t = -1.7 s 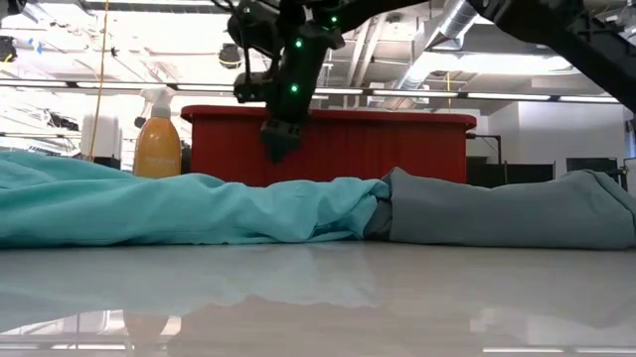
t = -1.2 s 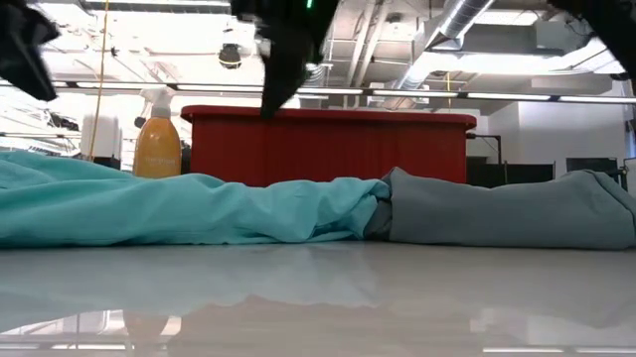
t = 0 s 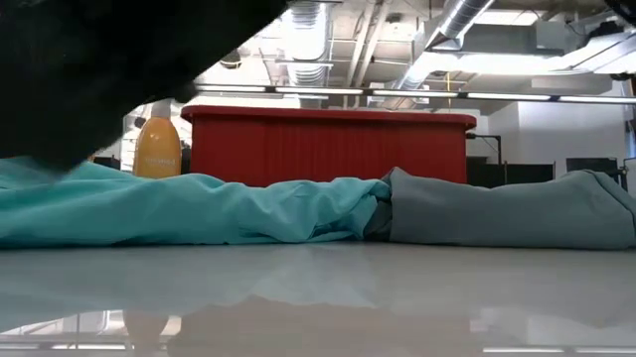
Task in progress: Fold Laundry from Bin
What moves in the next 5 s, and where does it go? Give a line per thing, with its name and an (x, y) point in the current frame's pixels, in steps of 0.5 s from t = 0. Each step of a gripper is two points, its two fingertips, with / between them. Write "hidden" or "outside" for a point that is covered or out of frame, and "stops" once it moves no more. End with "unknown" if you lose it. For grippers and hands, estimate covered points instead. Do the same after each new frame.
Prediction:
teal shorts: (169, 206) (169, 206) (169, 206) (168, 208) (168, 209) (169, 211) (169, 212) (169, 212) (169, 212) (169, 212) (157, 219)
left gripper: outside outside (34, 121)/(40, 121) (34, 121)/(40, 121) (29, 117)/(35, 117) (20, 111)/(25, 111) outside outside outside outside outside
right gripper: (45, 167)/(68, 171) (47, 194)/(75, 200) (49, 221)/(83, 230) (53, 231)/(75, 239) (79, 231)/(97, 237) (121, 226)/(143, 233) (129, 175)/(157, 182) (157, 134)/(189, 147) (172, 112)/(215, 140) (155, 65)/(193, 88) outside

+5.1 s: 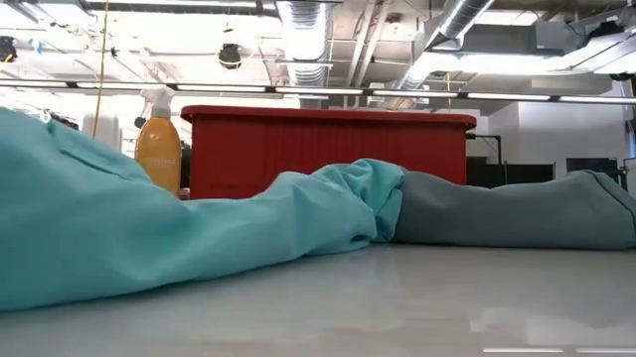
teal shorts: (154, 220) (161, 220) (168, 220) (171, 220) (171, 220) (170, 221) (170, 222) (166, 219) (160, 211) (153, 203) (151, 186)

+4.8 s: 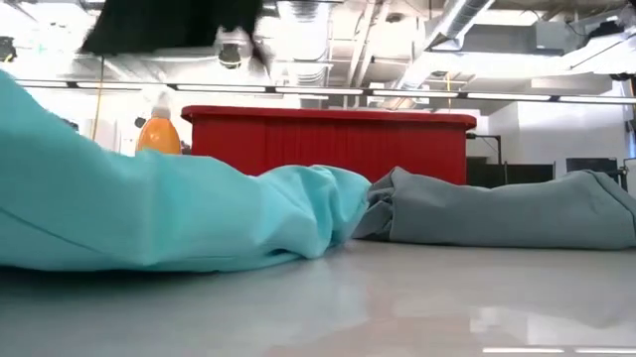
teal shorts: (149, 198) (154, 169) (159, 139) (161, 159) (208, 165) (199, 188) (192, 198) (191, 202) stops
left gripper: outside outside outside outside (155, 81)/(165, 81) (171, 137)/(181, 135) (174, 155)/(186, 153) (152, 137)/(189, 141) (101, 110)/(134, 134) (72, 101)/(109, 147) (48, 97)/(91, 164)
right gripper: (81, 50)/(97, 54) (189, 87)/(200, 102) (296, 124)/(303, 151) (299, 154)/(316, 183) (374, 65)/(380, 76) (284, 24)/(292, 39) (263, 111)/(269, 118) (271, 119)/(277, 139) (294, 86)/(297, 143) (314, 89)/(337, 142) (335, 102)/(382, 140)

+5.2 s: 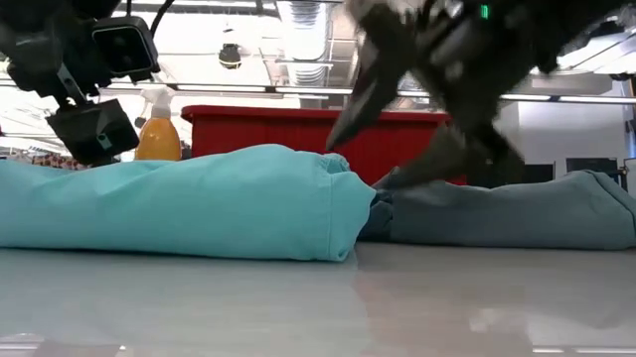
teal shorts: (191, 204) (185, 203) (181, 204) (184, 205) (238, 101) (407, 71) (491, 160) (499, 159) (500, 161) stops
left gripper: (48, 99)/(89, 166) (94, 169)/(99, 203) (89, 183)/(99, 218) (114, 188)/(117, 208) (144, 69)/(149, 81) (343, 55)/(343, 67) (417, 144)/(413, 155) (419, 137)/(413, 149) (423, 110)/(413, 123) (421, 114)/(410, 124) (409, 150)/(401, 155)
right gripper: (329, 148)/(373, 187) (296, 186)/(333, 238) (293, 188)/(323, 236) (296, 196)/(310, 218) (328, 48)/(343, 64) (449, 35)/(459, 48) (537, 151)/(547, 162) (532, 147)/(549, 159) (515, 112)/(530, 118) (494, 112)/(506, 115) (480, 147)/(489, 150)

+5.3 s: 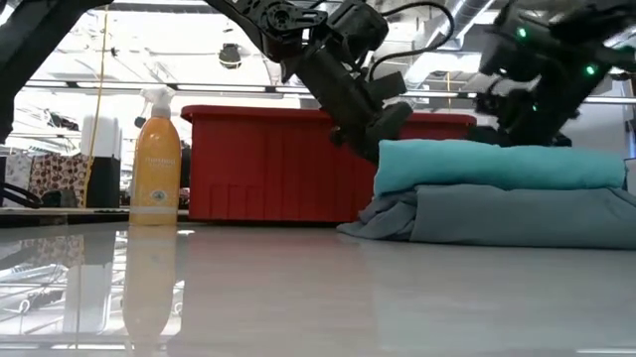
black garment: hidden hidden hidden hidden hidden hidden hidden hidden (388, 79) (389, 71) (373, 80)
blue-grey garment: hidden hidden hidden hidden hidden hidden hidden hidden (334, 71) (333, 67) (320, 77)
left gripper: (401, 159)/(394, 165) (368, 94)/(359, 101) (332, 87)/(323, 92) (294, 117)/(284, 119) (281, 96)/(271, 99) (291, 53)/(281, 60) (291, 53)/(281, 60) (279, 37)/(270, 45) (266, 32)/(257, 40) (282, 38)/(273, 49) (333, 48)/(323, 64)
right gripper: (482, 153)/(492, 157) (448, 96)/(456, 99) (409, 75)/(417, 78) (368, 76)/(376, 81) (338, 124)/(353, 131) (333, 144)/(353, 149) (333, 149)/(343, 152) (348, 83)/(355, 87) (356, 12)/(364, 16) outside (353, 5)/(362, 9)

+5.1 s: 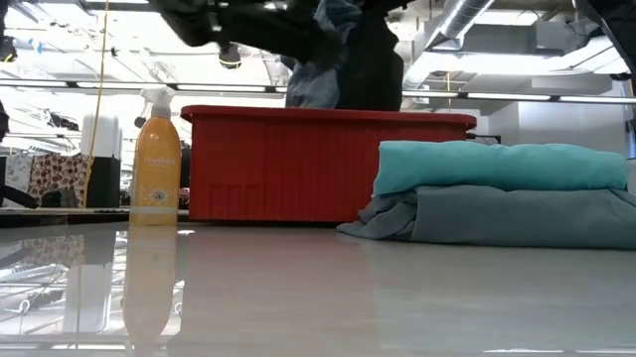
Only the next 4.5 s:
black garment: (370, 81) (377, 88) (376, 89) (372, 84) (335, 65) (256, 50) (149, 58) (97, 188) (97, 195) (97, 198)
blue-grey garment: (318, 79) (322, 90) (318, 91) (324, 97) hidden hidden hidden hidden hidden hidden
left gripper: (343, 50)/(333, 67) (378, 42)/(365, 67) (383, 55)/(376, 67) (364, 29)/(357, 34) (343, 2)/(336, 4) outside outside outside outside outside
right gripper: (353, 5)/(362, 9) (356, 18)/(364, 22) (356, 20)/(364, 24) (364, 26)/(377, 46) (382, 35)/(392, 49) outside outside outside (220, 121)/(254, 131) (203, 195)/(232, 215)

